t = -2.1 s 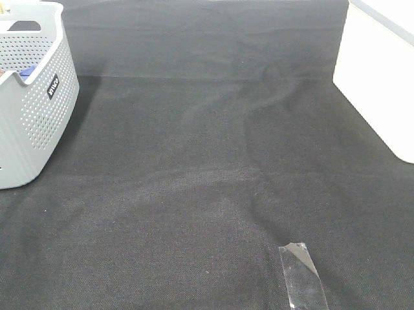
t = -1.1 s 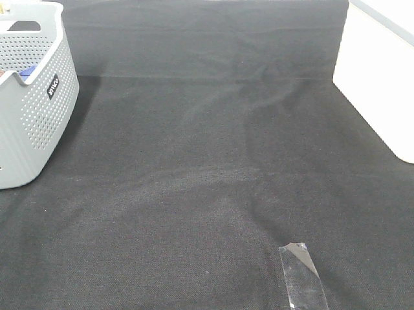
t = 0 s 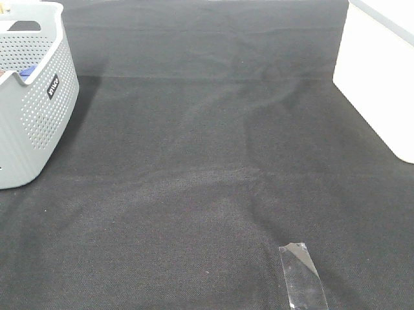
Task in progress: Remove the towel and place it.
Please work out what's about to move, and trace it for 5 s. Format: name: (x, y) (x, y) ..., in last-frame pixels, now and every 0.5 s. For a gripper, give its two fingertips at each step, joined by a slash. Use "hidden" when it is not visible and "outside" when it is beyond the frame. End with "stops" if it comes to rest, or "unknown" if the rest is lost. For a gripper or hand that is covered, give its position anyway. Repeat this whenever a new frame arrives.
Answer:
brown towel: (2, 74) (2, 74) (2, 74) (2, 74) (2, 74) (2, 74) (2, 74) (2, 74) (2, 74) (5, 68) (12, 49)

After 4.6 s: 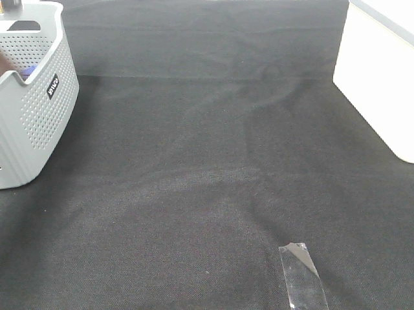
brown towel: (5, 67) (14, 45) (31, 35) (61, 44) (113, 46) (120, 48) (127, 49) (129, 49) (111, 42) (93, 35) (94, 33)
right gripper: outside outside outside outside (312, 76)/(357, 40) (264, 85)/(298, 56) (216, 93)/(238, 71) (178, 99)/(191, 84) outside outside outside

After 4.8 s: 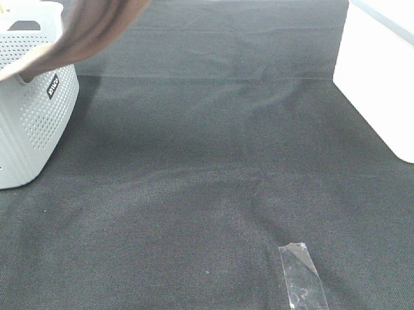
brown towel: (83, 31) (111, 36) (140, 41) (167, 45) (184, 40) (203, 40) (199, 41) (198, 49) (191, 48) (194, 51) (202, 141)

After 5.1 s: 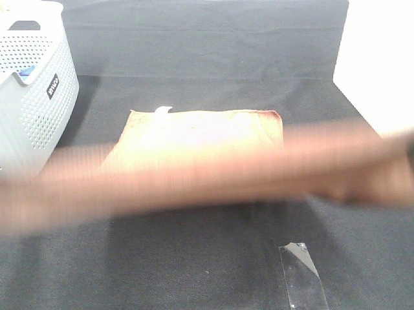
brown towel: (204, 167) (203, 186) (202, 205) (202, 223) stops
left gripper: outside outside outside outside outside outside (40, 179)/(105, 191) (64, 159)/(122, 169) (105, 126)/(150, 131) (116, 120)/(155, 123) (115, 124)/(152, 125)
right gripper: outside outside outside outside outside outside (347, 150)/(396, 157) (329, 136)/(374, 142) (299, 111)/(337, 118) (278, 109)/(312, 116) (261, 116)/(292, 121)

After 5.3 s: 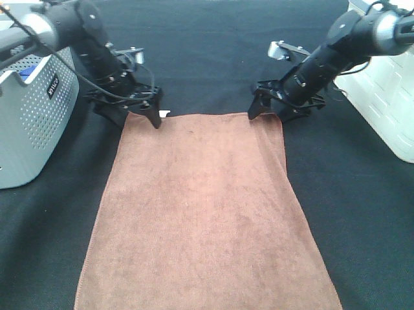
brown towel: (204, 223) (205, 223) (206, 223) (209, 209) (211, 199) (211, 196) (211, 195) (210, 199) (210, 206) stops
left gripper: (122, 127)/(157, 128) (136, 130)/(140, 130) (136, 128)/(140, 128) (138, 101)/(141, 101) (143, 73)/(147, 71) (147, 69)/(151, 68) (151, 69)/(155, 67) (153, 77)/(157, 75) (150, 78)/(160, 79) (145, 66)/(164, 65) (89, 15)/(137, 22)
right gripper: (250, 119)/(281, 123) (265, 122)/(269, 122) (267, 119)/(270, 119) (275, 83)/(279, 83) (277, 63)/(280, 64) (279, 58)/(282, 59) (279, 59)/(282, 59) (275, 73)/(279, 74) (267, 78)/(274, 79) (261, 67)/(273, 69) outside

